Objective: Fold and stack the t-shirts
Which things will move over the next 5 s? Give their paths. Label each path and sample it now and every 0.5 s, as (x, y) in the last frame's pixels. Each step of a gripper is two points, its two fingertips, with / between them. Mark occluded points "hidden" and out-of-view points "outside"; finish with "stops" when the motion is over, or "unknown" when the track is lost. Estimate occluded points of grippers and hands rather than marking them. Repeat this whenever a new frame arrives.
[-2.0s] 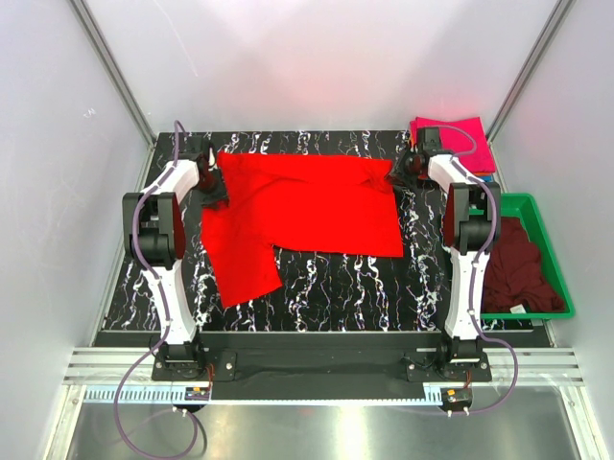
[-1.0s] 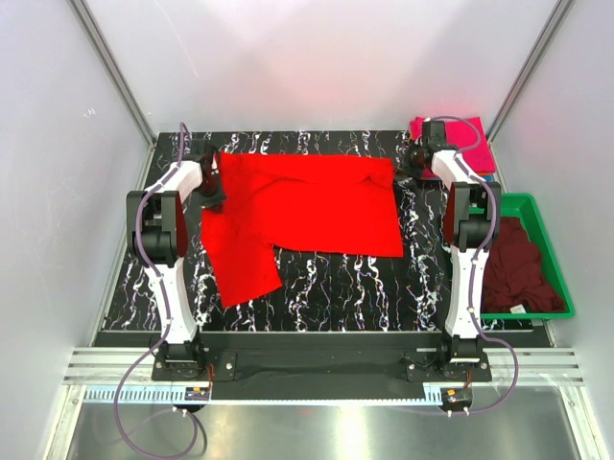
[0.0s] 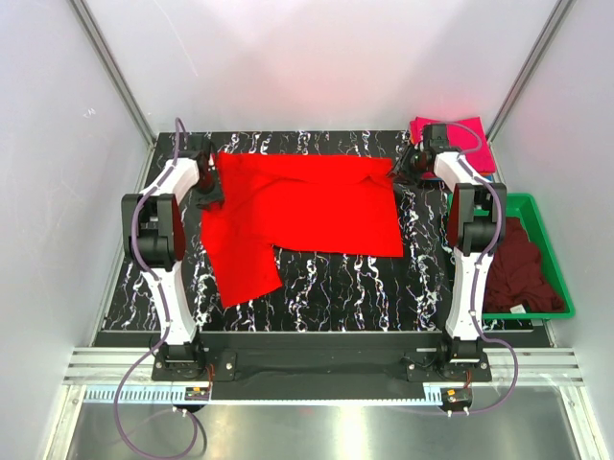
robot's right gripper: (386, 176)/(393, 181) (386, 180)/(392, 185) (389, 186)/(389, 186) (389, 182)/(393, 184) (384, 183)/(388, 186) (380, 185)/(385, 186) (379, 184)/(388, 187) (374, 185)/(383, 184) (376, 189)/(384, 187) (386, 187)/(386, 187) (388, 185)/(395, 182)

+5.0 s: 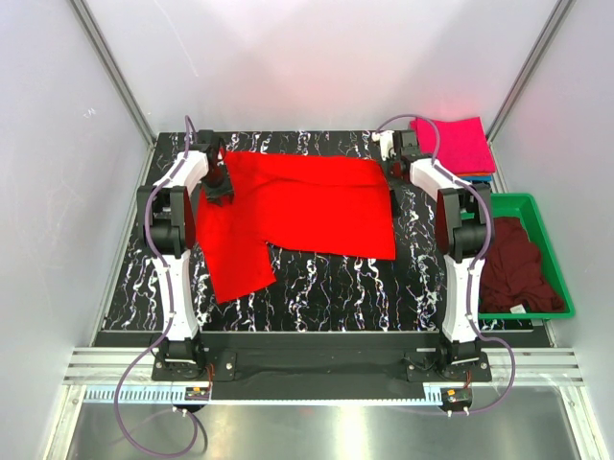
robot's left gripper: (221, 206)/(230, 203) (216, 207)/(225, 204) (212, 206)/(222, 203) (213, 206)/(223, 203) (212, 206)/(222, 204) (212, 206)/(222, 204) (211, 206)/(221, 204) (209, 205)/(219, 203) (210, 197)/(222, 194) (215, 195)/(228, 192) (235, 252)/(246, 249)
robot's right gripper: (388, 185)/(395, 182) (386, 151)/(390, 151) (376, 167)/(385, 169) (378, 168)/(387, 171) (378, 163)/(387, 166) (381, 162)/(387, 164) (383, 160)/(383, 160) (385, 151)/(385, 151) (388, 146)/(394, 151) (377, 174)/(377, 174) (377, 226)/(377, 226)

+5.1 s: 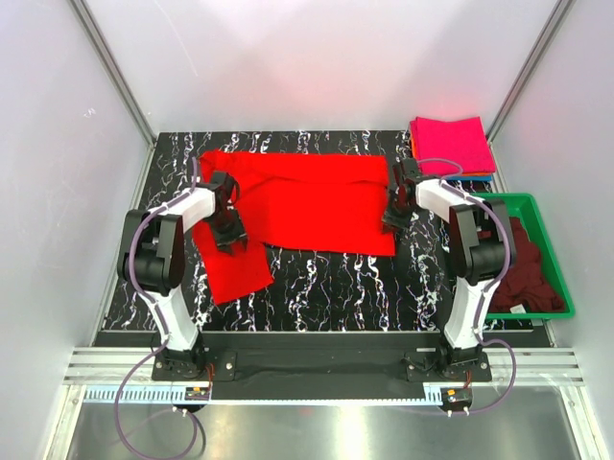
robot's left gripper: (234, 255)/(245, 251) (223, 222)/(236, 216) (209, 203)/(221, 196) (223, 168)/(233, 163) (231, 181)/(241, 177) (232, 180)/(240, 177) (234, 179)/(239, 178) (240, 179)/(241, 178) (241, 174)/(241, 174) (242, 179)/(242, 179) (261, 188)/(261, 188)
robot's right gripper: (384, 232)/(384, 232) (382, 216)/(392, 220) (335, 168)/(346, 174) (333, 183)/(343, 190) (335, 185)/(346, 191) (336, 185)/(346, 190) (336, 182)/(347, 188) (336, 183)/(347, 188) (336, 183)/(347, 188) (337, 183)/(348, 188) (343, 182)/(354, 188)

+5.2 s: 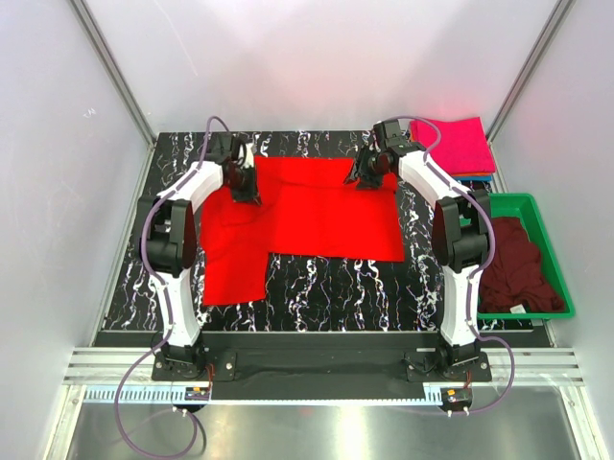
robot's left gripper: (262, 204)/(262, 204) (241, 202)/(249, 200) (218, 218)/(225, 214) (222, 224)/(225, 222) (224, 225)/(225, 225) (222, 204)/(228, 200) (217, 159)/(225, 154) (212, 165)/(218, 158) (214, 158)/(220, 151) (222, 158)/(227, 153) (224, 157)/(224, 157)
robot's right gripper: (344, 183)/(355, 189) (345, 181)/(356, 187) (344, 181)/(356, 187) (344, 181)/(355, 187) (345, 182)/(356, 187) (348, 200)/(359, 205) (363, 169)/(371, 175) (375, 171)/(379, 174) stops

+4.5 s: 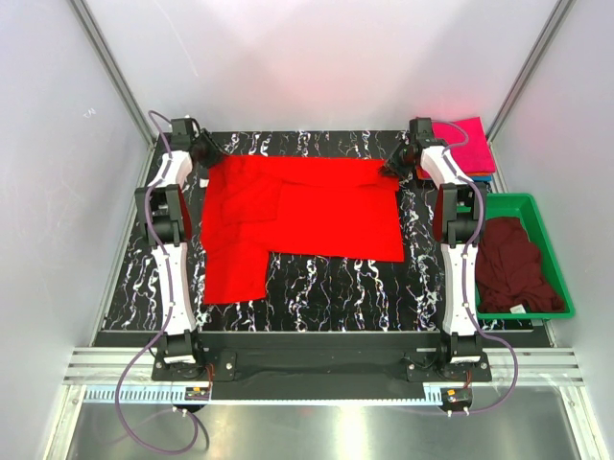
robot's left gripper: (222, 159)/(227, 154) (224, 157)/(224, 157) (219, 159)/(219, 159) (215, 156)/(219, 151) (219, 157)/(222, 153) (219, 155)/(219, 155) (216, 156)/(216, 156) (211, 155)/(217, 144) (190, 173)/(203, 160) (195, 244)/(209, 233) (203, 305)/(214, 290)
robot's right gripper: (379, 172)/(383, 175) (380, 172)/(383, 175) (381, 173)/(383, 175) (378, 169)/(382, 173) (376, 164)/(380, 169) (379, 164)/(381, 167) (382, 164)/(384, 167) (379, 160)/(384, 166) (392, 159)/(408, 178) (400, 224)/(415, 242) (401, 228)/(416, 247)

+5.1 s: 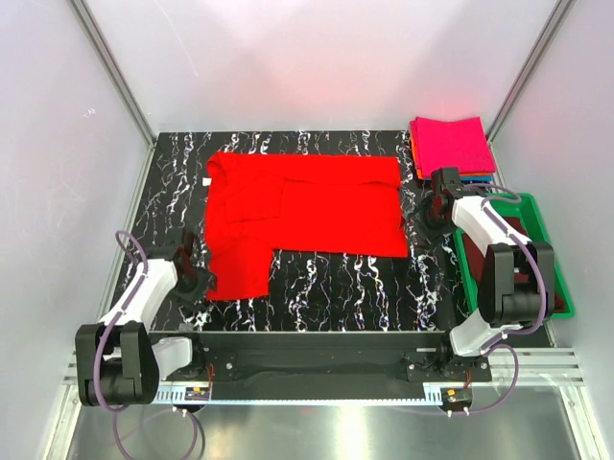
red t-shirt: (293, 212) (293, 212) (293, 212) (293, 212) (293, 212) (293, 211) (293, 211) (295, 205) (297, 198) (299, 193) (302, 190)
robot's left gripper: (205, 309)/(214, 293) (209, 308)/(213, 301) (205, 298)/(212, 284) (205, 302)/(210, 288) (208, 296)/(208, 296) (206, 289)/(206, 289) (205, 285)/(205, 285) (198, 256)/(198, 256) (199, 226)/(199, 226) (203, 193)/(203, 193) (204, 172)/(204, 172)
robot's right gripper: (402, 228)/(415, 246) (404, 243)/(414, 260) (405, 243)/(414, 259) (404, 242)/(414, 258) (406, 245)/(415, 261) (402, 251)/(410, 267) (402, 258)/(402, 258) (404, 238)/(404, 238) (400, 205)/(400, 205) (397, 193)/(397, 193) (404, 191)/(404, 191)

